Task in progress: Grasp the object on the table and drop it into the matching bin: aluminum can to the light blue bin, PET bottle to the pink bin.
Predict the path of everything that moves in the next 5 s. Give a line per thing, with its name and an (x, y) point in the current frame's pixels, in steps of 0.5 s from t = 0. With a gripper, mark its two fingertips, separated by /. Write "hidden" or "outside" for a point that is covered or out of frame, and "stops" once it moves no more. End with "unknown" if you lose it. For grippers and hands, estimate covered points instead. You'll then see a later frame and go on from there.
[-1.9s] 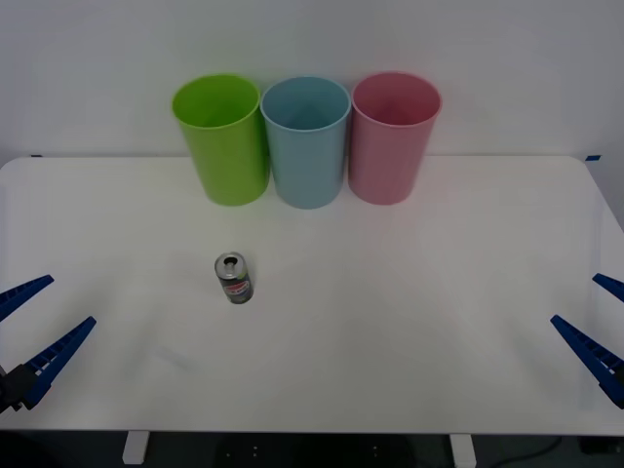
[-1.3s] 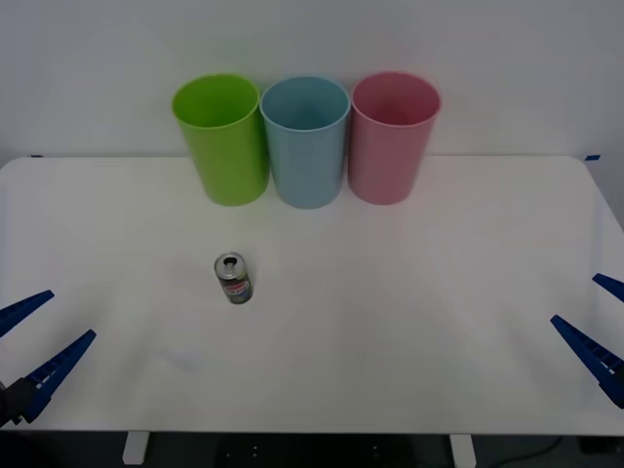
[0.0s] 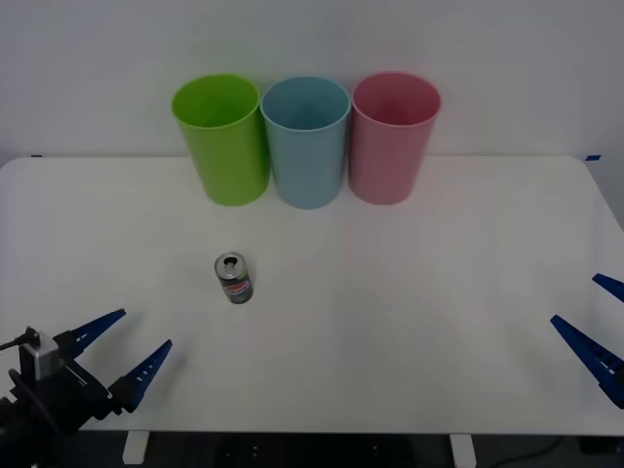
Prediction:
black aluminum soda can: (234, 278) (234, 278) (234, 278) (234, 278) (234, 278) (234, 278) (231, 274) (226, 268) (222, 262) (219, 220) (216, 173)
robot's left gripper: (166, 343)/(124, 315) (196, 327)/(155, 300) (222, 305)/(181, 281) (242, 295)/(200, 271) (253, 287)/(212, 263) (261, 283)/(221, 257) (257, 278)/(229, 260) (244, 269)/(242, 267) (237, 257)/(234, 256) (234, 228)/(231, 226) (230, 180)/(226, 178)

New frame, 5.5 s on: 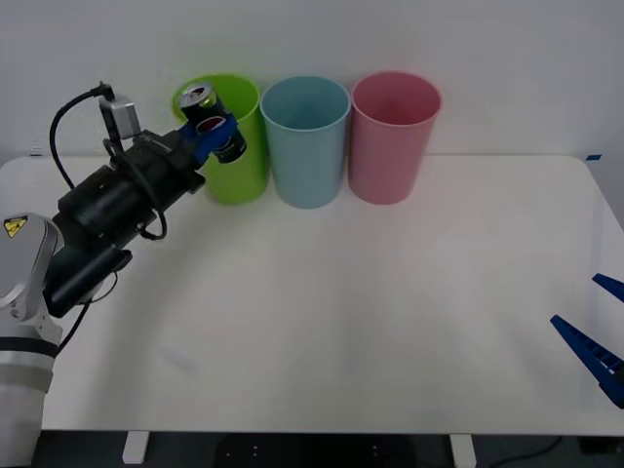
black aluminum soda can: (213, 123) (234, 78) (255, 49) (280, 42) (293, 45) hidden hidden hidden hidden hidden hidden
robot's left gripper: (229, 115)/(226, 114) (248, 64)/(245, 63) (270, 41)/(267, 41) (291, 36)/(288, 35) (303, 38)/(300, 37) (311, 40)/(301, 38) (335, 43)/(285, 36) (336, 38)/(284, 34) (307, 49)/(258, 48) (258, 79)/(212, 74) (202, 120)/(157, 105)

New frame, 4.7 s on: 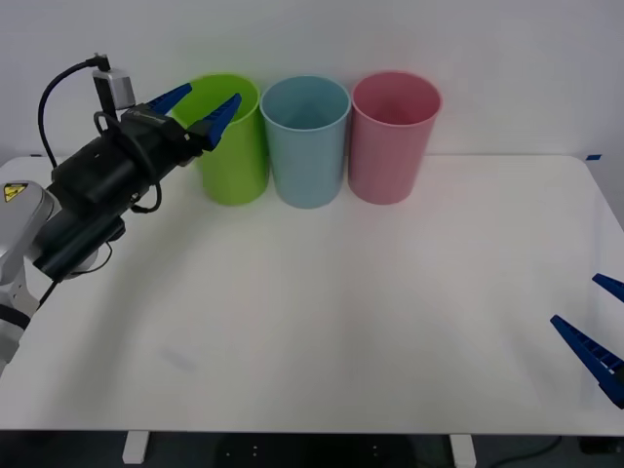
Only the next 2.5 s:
robot's left gripper: (236, 98)/(191, 88) (172, 142)/(127, 122) (114, 187)/(67, 167) (86, 235)/(36, 206) (66, 279)/(15, 245) (66, 289)/(16, 256)

